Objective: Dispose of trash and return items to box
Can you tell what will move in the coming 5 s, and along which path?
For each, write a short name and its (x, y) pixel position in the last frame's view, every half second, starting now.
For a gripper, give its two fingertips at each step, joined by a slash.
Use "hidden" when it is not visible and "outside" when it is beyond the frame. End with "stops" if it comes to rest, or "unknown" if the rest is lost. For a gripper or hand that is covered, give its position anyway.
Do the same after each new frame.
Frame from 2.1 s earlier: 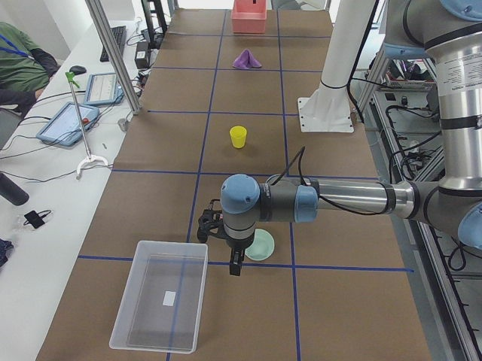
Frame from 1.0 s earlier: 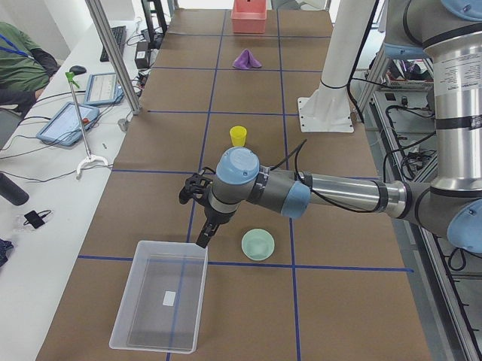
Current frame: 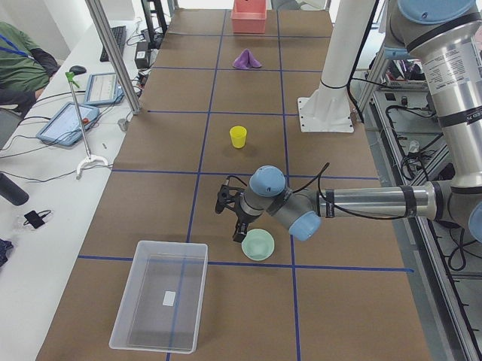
light green bowl: (258, 245) (258, 245) (258, 245) (255, 238) (252, 230) (240, 229) (209, 243) (178, 258) (166, 275) (171, 293) (175, 312)
robot's left gripper: (235, 237)/(241, 214) (250, 242)/(253, 221) (253, 244)/(256, 225) (255, 236)/(255, 233) (253, 222)/(254, 221) (242, 204)/(242, 203) (217, 198)/(217, 198) (185, 228)/(185, 227) (166, 275)/(166, 275) (175, 303)/(175, 302) (177, 309)/(180, 304)

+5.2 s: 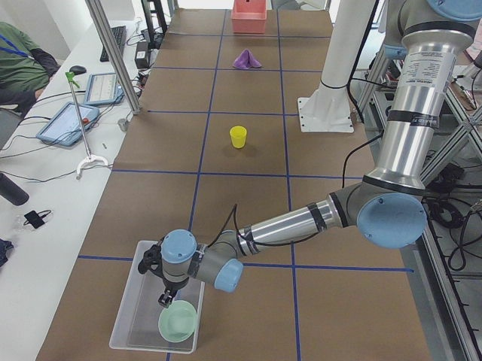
yellow cup: (238, 137) (238, 137) (238, 137) (238, 137) (238, 137) (238, 137) (236, 138) (226, 142) (216, 147) (196, 196) (175, 247)
robot's left gripper: (170, 300)/(179, 284) (171, 237)/(181, 214) (205, 178)/(208, 158) (228, 150)/(228, 134) (236, 145)/(236, 132) (242, 148)/(242, 137) (242, 141)/(242, 139) (232, 133)/(232, 132) (216, 152)/(216, 152) (189, 205)/(189, 204) (166, 262)/(167, 261)

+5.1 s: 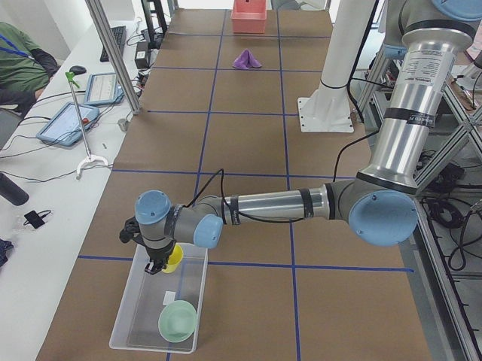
purple cloth: (246, 61) (246, 61) (246, 61) (246, 61) (246, 61) (246, 61) (246, 61) (246, 61) (246, 61) (245, 58) (243, 42)
robot's left gripper: (164, 267)/(165, 267) (170, 272)/(171, 271) (164, 277)/(176, 261) (156, 256)/(171, 233) (206, 243)/(216, 218) (226, 245)/(235, 219) stops
robot's right gripper: (247, 5)/outside (247, 4)/outside (247, 4)/outside (247, 4)/outside (244, 6)/(244, 1) (243, 21)/(244, 15) (243, 48)/(244, 41) (243, 58)/(243, 53) (245, 56)/(246, 53) (244, 53)/(244, 52) (240, 32)/(240, 32)

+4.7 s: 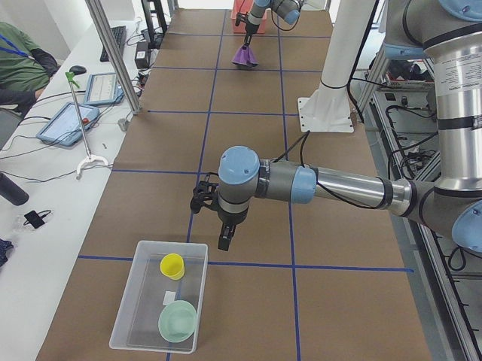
purple cloth: (245, 57) (242, 31) (240, 8) hidden hidden hidden hidden hidden hidden hidden hidden
robot's left gripper: (225, 247)/(233, 221) (227, 248)/(235, 222) (227, 250)/(236, 224) (227, 250)/(235, 224) (227, 251)/(236, 224) (230, 257)/(238, 230) (236, 268)/(242, 241) (243, 265)/(247, 237) (243, 264)/(247, 236) (244, 265)/(248, 237) (247, 267)/(250, 239)
robot's right gripper: (243, 47)/(243, 47) (239, 22)/(239, 21) (239, 2)/(239, 2) outside (243, 1)/outside (244, 2)/outside (249, 2)/outside (247, 5)/outside stops

